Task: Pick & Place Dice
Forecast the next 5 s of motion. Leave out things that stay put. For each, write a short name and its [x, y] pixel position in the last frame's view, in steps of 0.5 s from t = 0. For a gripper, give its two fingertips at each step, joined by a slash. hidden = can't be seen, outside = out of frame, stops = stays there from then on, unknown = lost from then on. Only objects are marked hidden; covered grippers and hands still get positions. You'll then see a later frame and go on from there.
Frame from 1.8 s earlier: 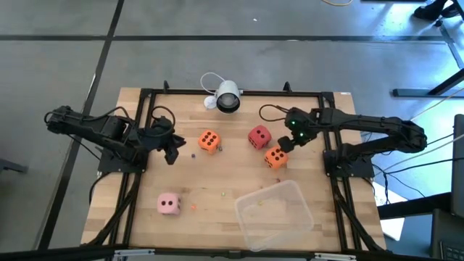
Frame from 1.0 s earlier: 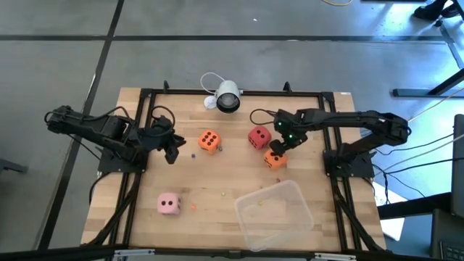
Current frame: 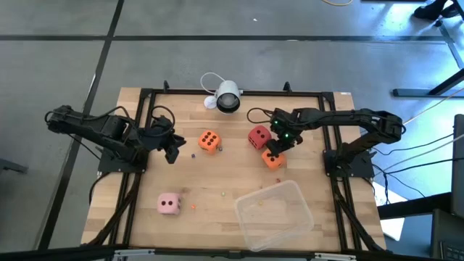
large orange die: [273, 158] [279, 156] [284, 153] [285, 157] [285, 176] [281, 207] [278, 215] [280, 214] [280, 212] [281, 210] [282, 208]
robot's right gripper: [274, 157]/[279, 154] [275, 155]/[280, 153] [284, 152]/[288, 151] [293, 141]/[295, 140] [292, 177]/[293, 175] [284, 204]/[287, 202] [282, 211]/[285, 209] [285, 210]/[287, 208] [282, 211]/[289, 206] [279, 214]/[292, 204] [278, 210]/[291, 198]

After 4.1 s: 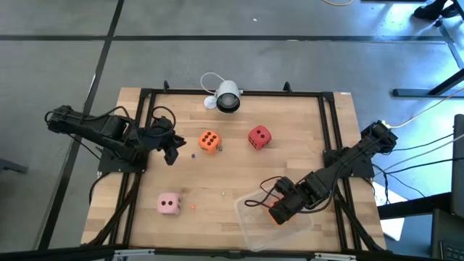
robot's left gripper: [185, 139]/[186, 142] [185, 139]/[186, 142] [185, 139]/[186, 142] [185, 139]/[186, 142] [185, 140]/[186, 142] [185, 142]/[186, 145] [192, 158]/[192, 161] [214, 169]/[213, 178] [219, 185]/[217, 194] [224, 191]/[222, 200] [224, 192]/[223, 201]
robot's right gripper: [281, 213]/[290, 205] [279, 214]/[292, 204] [278, 205]/[291, 193] [278, 172]/[292, 165] [281, 164]/[294, 159] [263, 171]/[275, 166] [270, 179]/[279, 175] [265, 179]/[273, 176] [277, 177]/[285, 173] [287, 167]/[292, 163] [288, 166]/[294, 161]

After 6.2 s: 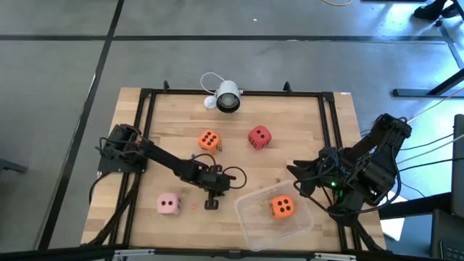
tiny green die: hidden hidden hidden [245, 194] [249, 206] [249, 208] [248, 208] [252, 206] stops
robot's left gripper: [223, 195]/[223, 196] [225, 193]/[225, 193] [231, 176]/[231, 176] [241, 188]/[241, 188] [249, 207]/[249, 208] [247, 207]/[247, 207] [247, 207]/[247, 207] [248, 203]/[247, 207] [247, 206]/[245, 214] [246, 183]/[244, 192] [221, 167]/[221, 176]
robot's right gripper: [288, 166]/[294, 162] [288, 167]/[294, 162] [288, 168]/[294, 163] [288, 167]/[294, 162] [288, 167]/[294, 163] [288, 168]/[294, 163] [288, 168]/[294, 163] [288, 168]/[294, 163] [288, 168]/[294, 163] [289, 169]/[296, 164] [301, 173]/[308, 168]

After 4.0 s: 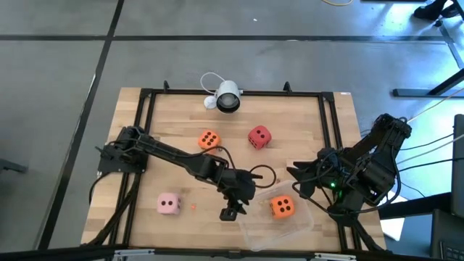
robot's left gripper: [247, 206]/[245, 214] [246, 183]/[244, 192] [221, 167]/[221, 176] [189, 179]/[190, 188] [174, 196]/[174, 203] [167, 202]/[167, 213] [170, 204]/[170, 216] [170, 204]/[170, 218] [170, 202]/[170, 214] [172, 199]/[173, 212] [175, 194]/[177, 208]
robot's right gripper: [288, 168]/[294, 163] [289, 169]/[296, 164] [301, 173]/[308, 168] stops

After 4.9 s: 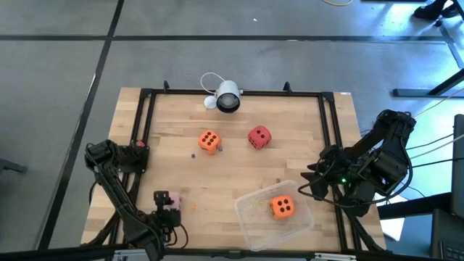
large orange die: [282, 207] [282, 207] [282, 207] [282, 207] [282, 207] [282, 207] [282, 207] [281, 207] [276, 206] [264, 203] [263, 203]
large pink die: [169, 203] [169, 201] [169, 200] [168, 200] [173, 188] [192, 187] [212, 187] [228, 193] [233, 197] [232, 201] [234, 205]
clear plastic container: [274, 215] [274, 215] [274, 215] [274, 215] [274, 215] [274, 215] [274, 215] [273, 215] [268, 214] [252, 210] [252, 210]
robot's left gripper: [173, 197]/[175, 210] [174, 192]/[175, 204] [171, 197]/[171, 202] [171, 198]/[172, 203] [173, 188]/[175, 192] [191, 181]/[194, 184] [208, 184]/[210, 189] [225, 188]/[226, 193] [229, 192]/[229, 197] [228, 195]/[228, 200] [227, 197]/[227, 201]
robot's right gripper: [301, 174]/[308, 167] [301, 175]/[308, 169] [301, 175]/[308, 169] [301, 175]/[307, 168] [301, 174]/[307, 167] [303, 179]/[310, 172] [334, 208]/[339, 205] [328, 222]/[328, 221] [308, 226]/[308, 226] [290, 220]/[290, 220] [285, 214]/[285, 214]

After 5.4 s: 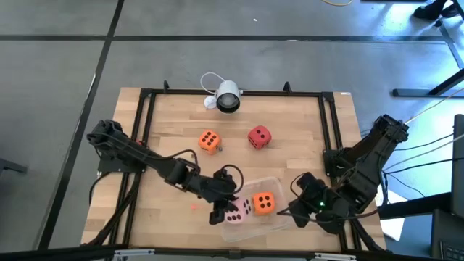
robot's left gripper: [237, 203]/[236, 207] [238, 204]/[238, 207] [236, 203]/[236, 206] [236, 203]/[236, 206] [236, 200]/[235, 210] [240, 199]/[240, 212] [228, 213]/[226, 226] [225, 216]/[223, 227] stops
robot's right gripper: [290, 205]/[290, 204] [290, 202]/[290, 202] [291, 200]/[291, 200] [299, 191]/[300, 191] [304, 183]/[304, 182] [301, 181]/[306, 176] [291, 190]/[296, 185] [286, 184]/[291, 179] [283, 183]/[286, 178] [281, 182]/[283, 175] [279, 180]/[280, 173]

